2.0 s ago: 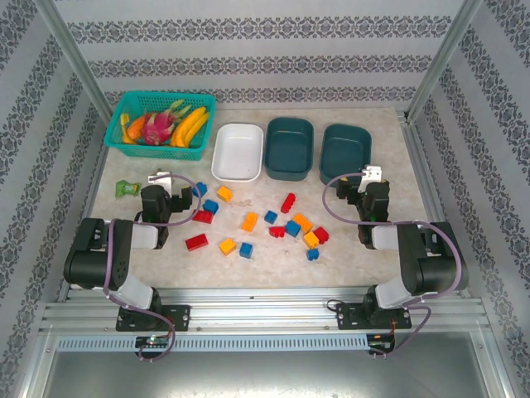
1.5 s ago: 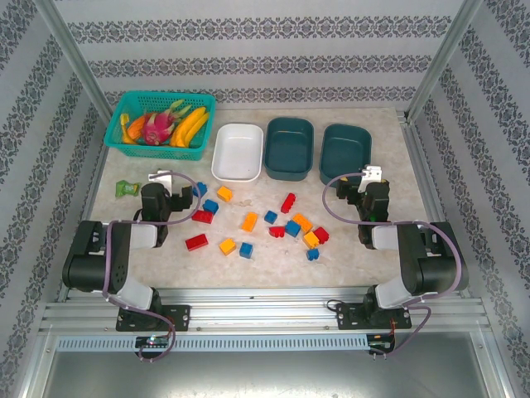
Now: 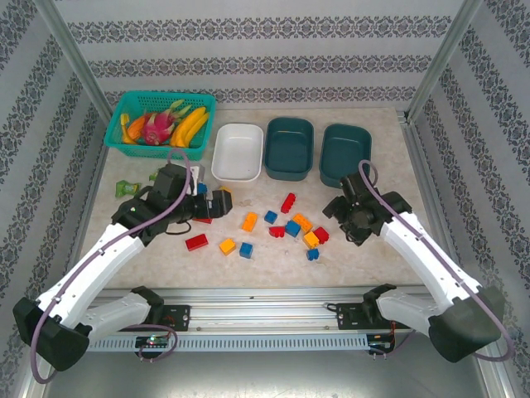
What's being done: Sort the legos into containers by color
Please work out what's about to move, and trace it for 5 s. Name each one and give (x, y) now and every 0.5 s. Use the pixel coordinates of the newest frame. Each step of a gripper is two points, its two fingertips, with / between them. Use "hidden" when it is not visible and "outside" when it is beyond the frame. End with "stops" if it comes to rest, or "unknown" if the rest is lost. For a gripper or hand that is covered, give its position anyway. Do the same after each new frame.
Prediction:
small red lego brick: (321, 235) (321, 235) (321, 235) (330, 214) (342, 174) (345, 163) stops
robot's left gripper: (200, 202)/(228, 201) (226, 213)/(253, 217) (230, 214)/(257, 218) (232, 211)/(259, 214) (256, 159)/(284, 157) (267, 148)/(294, 144) (231, 158)/(258, 150) (180, 200)/(204, 191) (183, 195)/(203, 196) (191, 189)/(205, 193) (193, 191)/(201, 193)
robot's right gripper: (331, 215)/(350, 233) (316, 223)/(332, 240) (317, 229)/(327, 240) (325, 220)/(333, 229) (347, 156)/(356, 164) (342, 159)/(351, 166) (336, 132)/(353, 145) (285, 193)/(303, 194) (266, 209)/(283, 208) stops

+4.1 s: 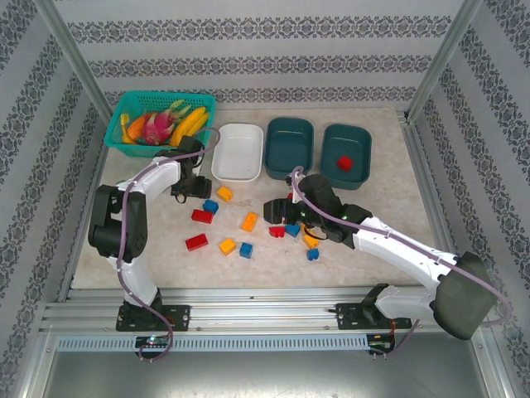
blue lego brick: hidden hidden hidden (221, 153) (233, 165) stops
small yellow lego brick: (311, 240) (311, 240) (311, 240) (311, 240) (311, 240) (311, 240) (311, 240) (311, 240) (311, 241) (305, 217) (296, 187)
robot's left gripper: (184, 193)/(204, 195) (194, 189)/(204, 191) (191, 190)/(199, 192) (216, 152)/(225, 152) (228, 166)/(238, 165) (226, 150)/(244, 149) (211, 174)/(234, 171) (203, 224)/(228, 222) (204, 225)/(228, 221) (210, 204)/(236, 198) (222, 160)/(248, 150)
robot's right gripper: (265, 209)/(282, 207) (264, 207)/(281, 206) (268, 205)/(285, 204) (280, 169)/(298, 174) (289, 169)/(306, 178) (299, 181)/(316, 189) (304, 229)/(324, 229) (302, 242)/(321, 237) (306, 241)/(317, 238) (293, 201)/(303, 199) (285, 150)/(293, 150)

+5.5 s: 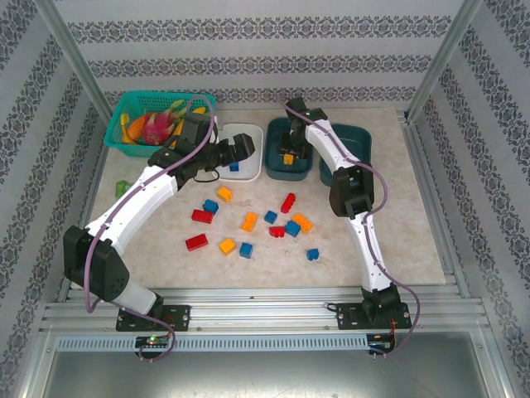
blue lego brick: (210, 206) (210, 206) (210, 206) hidden (210, 206) (211, 201) hidden (248, 155) (250, 159) stops
robot's left gripper: (225, 156)/(250, 147) (207, 166)/(234, 156) (191, 197)/(219, 192) (198, 204)/(220, 210) (203, 204)/(217, 208) (206, 202)/(217, 206) (221, 146)/(233, 148) (240, 151)/(251, 150) (239, 154)/(257, 152) (218, 139)/(245, 133) (199, 204)/(223, 196)
robot's right gripper: (284, 154)/(296, 156) (283, 119)/(299, 123) (280, 188)/(296, 187) (273, 221)/(290, 220) (273, 220)/(288, 219) (273, 219)/(289, 218) (256, 162)/(274, 163) (275, 138)/(293, 145) (284, 160)/(301, 167) (286, 192)/(301, 198) (286, 201)/(298, 206)

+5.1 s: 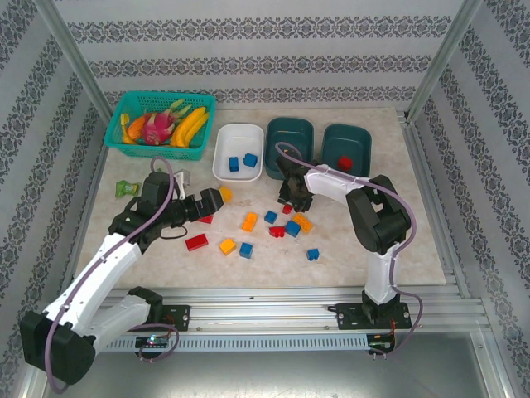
long red lego brick: (289, 204) (293, 197) (315, 180) (333, 167) hidden hidden hidden hidden (333, 170) stops
robot's left gripper: (198, 208)/(221, 199) (199, 206)/(221, 197) (237, 174)/(261, 167) (259, 157)/(283, 151) (251, 158)/(276, 152) (222, 178)/(249, 173) (212, 207)/(237, 200) (211, 198)/(235, 197) (218, 195)/(235, 196) (218, 198)/(231, 199) (248, 173)/(262, 174)
robot's right gripper: (286, 202)/(297, 207) (292, 194)/(297, 196) (340, 157)/(345, 159) (329, 168)/(334, 169) (330, 156)/(342, 160) (309, 155)/(323, 159) (279, 221)/(294, 221) (277, 216)/(292, 216) (280, 214)/(295, 215) (286, 211)/(300, 213) (307, 188)/(322, 194)

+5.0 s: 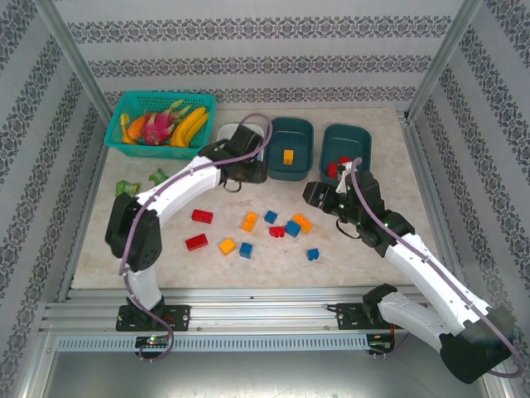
red sloped lego brick: (277, 231) (277, 231) (277, 231) (277, 231) (277, 231) (277, 232) (277, 233) hidden (349, 167) (346, 172) (344, 175)
robot's left gripper: (247, 174)/(261, 175) (278, 159)/(290, 161) (273, 166)/(292, 169) (251, 146)/(278, 144) (188, 227)/(215, 219) (184, 238)/(209, 230) (185, 238)/(209, 230) (189, 238)/(211, 231) (231, 191)/(254, 186) (269, 167)/(292, 163) (268, 174)/(291, 171)
robot's right gripper: (306, 189)/(321, 194) (321, 163)/(335, 172) (321, 171)/(335, 181) (311, 185)/(328, 190) (271, 221)/(289, 219) (268, 228)/(282, 215) (275, 238)/(283, 224) (275, 234)/(279, 229) (330, 168)/(336, 167) (345, 172)/(351, 173) (338, 170)/(352, 173)

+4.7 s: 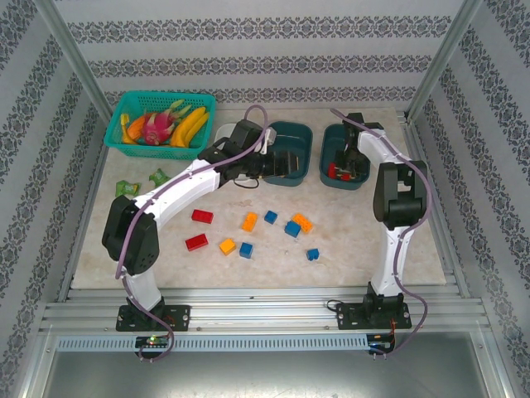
blue lego brick: (271, 216) (271, 216) (271, 216) hidden hidden hidden (230, 175) stops
robot's left gripper: (273, 170)/(295, 167) (257, 181)/(280, 181) (258, 204)/(276, 209) (265, 212)/(278, 218) (267, 215)/(274, 219) (236, 162)/(244, 163) (226, 177)/(234, 178) (221, 167)/(241, 167) (190, 190)/(218, 183) (174, 233)/(198, 225) (175, 241)/(198, 233)
robot's right gripper: (342, 175)/(349, 177) (334, 153)/(348, 157) (310, 221)/(327, 228) (315, 232)/(329, 240) (314, 233)/(328, 242) (285, 203)/(302, 207) (274, 186)/(292, 191) (272, 195)/(290, 200) (246, 218)/(263, 222) (242, 224)/(258, 230) (245, 224)/(252, 227)

